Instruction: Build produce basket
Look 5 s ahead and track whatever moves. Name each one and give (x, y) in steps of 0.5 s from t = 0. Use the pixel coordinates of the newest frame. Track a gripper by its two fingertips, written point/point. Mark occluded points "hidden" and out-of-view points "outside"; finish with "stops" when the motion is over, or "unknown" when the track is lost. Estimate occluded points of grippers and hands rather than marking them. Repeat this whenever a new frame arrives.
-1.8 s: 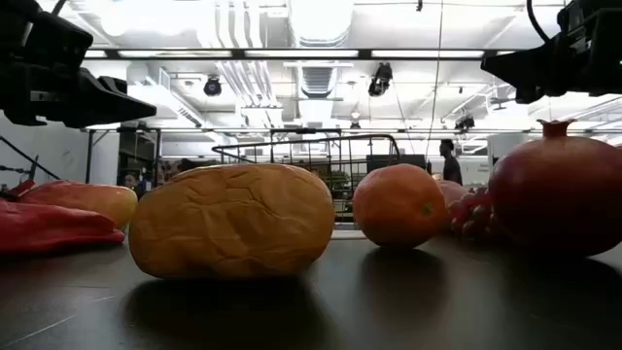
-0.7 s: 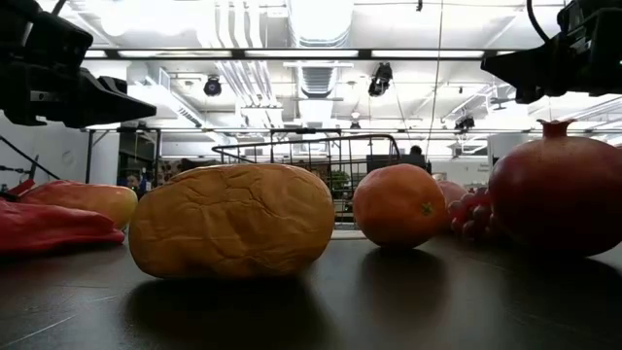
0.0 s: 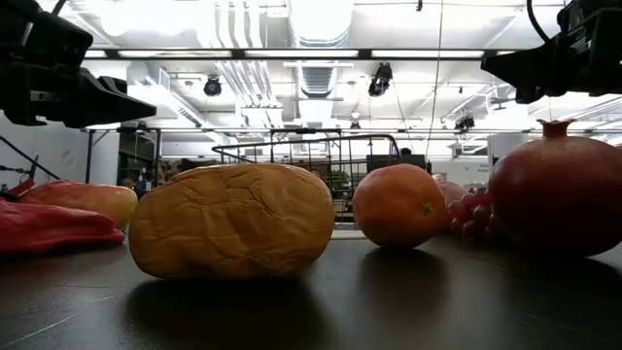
left gripper: (155, 111)/(152, 109) (155, 111)/(152, 109) (155, 111)/(152, 109) (155, 111)/(152, 109) (155, 111)/(152, 109) (152, 65)/(149, 63) (149, 8)/(145, 6) (195, 6)/(190, 4) (242, 3)/(235, 1) (266, 21)/(261, 19) (257, 69)/(257, 65)
right gripper: (481, 66)/(485, 62) (481, 66)/(485, 62) (481, 66)/(485, 62) (481, 66)/(485, 62) (481, 66)/(485, 62) (482, 55)/(487, 51) (484, 41)/(489, 36) (481, 25)/(485, 22) (477, 9)/(482, 8) (475, 1)/(479, 0) (473, 2)/(478, 0)

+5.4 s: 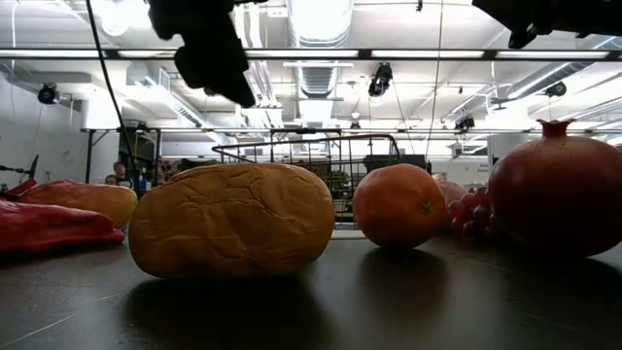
smooth yellow potato: hidden hidden hidden hidden (277, 146) (320, 45) (293, 122) (307, 158) (298, 179) hidden hidden
left gripper: (249, 107)/(255, 102) (245, 189)/(253, 179) (243, 197)/(250, 188) (250, 214)/(255, 204) (275, 130)/(278, 125) (316, 26)/(313, 28) (291, 117)/(298, 108) (305, 153)/(312, 145) (296, 173)/(310, 163) (301, 146)/(312, 137) (306, 118)/(313, 111)
right gripper: (472, 3)/(476, 0) (472, 3)/(476, 0) (472, 3)/(476, 0) (472, 3)/(476, 0) (471, 5)/(475, 1) (471, 6)/(475, 2) (471, 7)/(475, 3) (471, 7)/(475, 3) (471, 7)/(475, 3) (471, 11)/(475, 6) (470, 15)/(474, 10)

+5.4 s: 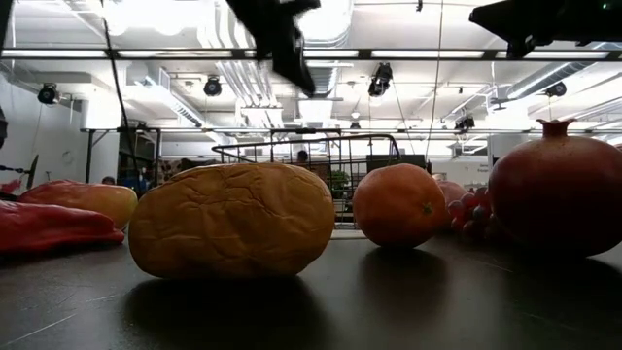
pink peach: (445, 203) (445, 203) (445, 203) (445, 203) (445, 203) (445, 203) (445, 203) (445, 203) (442, 204) (439, 204) (440, 142)
left gripper: (310, 96)/(315, 90) (296, 14)/(293, 12) (264, 0)/(257, 0) stops
right gripper: (469, 18)/(473, 13) (468, 17)/(473, 11) (454, 13)/(459, 5) (443, 48)/(441, 38) (442, 110)/(429, 97) (450, 136)/(427, 120) (453, 154)/(428, 134) (457, 179)/(436, 172) (452, 187)/(434, 180) (448, 195)/(432, 189) (458, 128)/(438, 126)

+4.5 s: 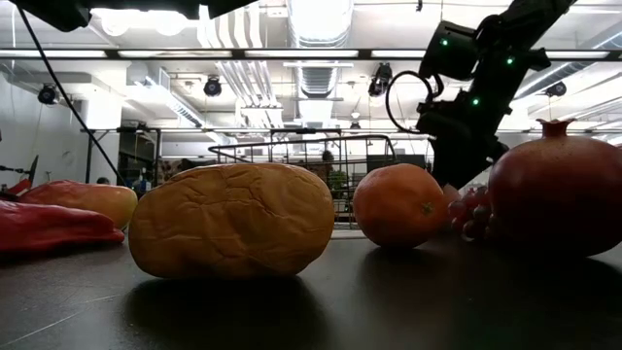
pink peach: (439, 204) (440, 142) (401, 104) (360, 118) (347, 163) (341, 202) stops
left gripper: (262, 0)/(253, 0) (262, 0)/(253, 0) (263, 0)/(254, 0) (263, 0)/(255, 0) (263, 0)/(255, 0) (263, 0)/(255, 0) (263, 4)/(259, 0) (259, 15)/(267, 5) (236, 49)/(239, 22) (143, 111)/(151, 85) (69, 160)/(103, 162)
right gripper: (448, 195)/(432, 189) (458, 128)/(438, 126) (419, 92)/(398, 87) (378, 106)/(357, 103) (362, 148)/(343, 149) (361, 154)/(341, 149) (378, 97)/(370, 93) (380, 59)/(384, 45) (399, 66)/(404, 53) (404, 75)/(405, 68) (403, 75)/(405, 68)

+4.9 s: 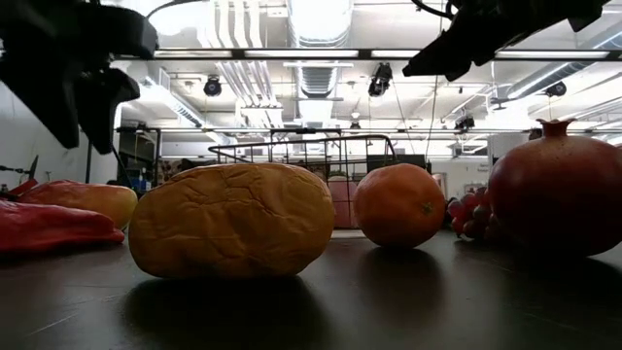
red-yellow mango: (77, 206) (77, 206) (76, 207) (68, 207) (71, 207) (186, 108) (275, 90) (284, 137) (281, 161) hidden hidden
left gripper: (72, 149)/(105, 154) (56, 205)/(94, 194) (55, 217)/(88, 204) (49, 219)/(81, 206) (54, 213)/(80, 203) (173, 99)/(176, 89) (271, 81)/(271, 72) (274, 125)/(285, 125) (267, 149)/(284, 153) (269, 151)/(287, 153) (284, 124)/(300, 124)
right gripper: (403, 75)/(405, 68) (403, 75)/(405, 69) (405, 80)/(408, 75) (407, 87)/(410, 82) (411, 94)/(412, 88) (421, 93)/(421, 87) (429, 92)/(429, 87) (438, 91)/(438, 85) stops

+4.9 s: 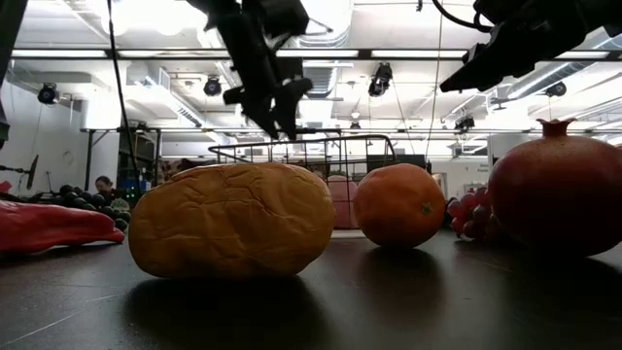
left gripper: (277, 139)/(294, 141) (312, 62)/(325, 54) (320, 47)/(330, 38) (319, 45)/(325, 40) (307, 42)/(313, 37) (275, 35)/(283, 30) (243, 29)/(253, 22) (235, 28)/(243, 22) (232, 29)/(239, 24) stops
right gripper: (441, 90)/(441, 85) (443, 98)/(442, 92) (469, 114)/(470, 93) (521, 155)/(510, 130) (538, 183)/(521, 169) (533, 182)/(518, 168) (529, 181)/(516, 167) (535, 174)/(519, 162) (545, 167)/(523, 154) (545, 193)/(521, 182) (546, 212)/(520, 202)

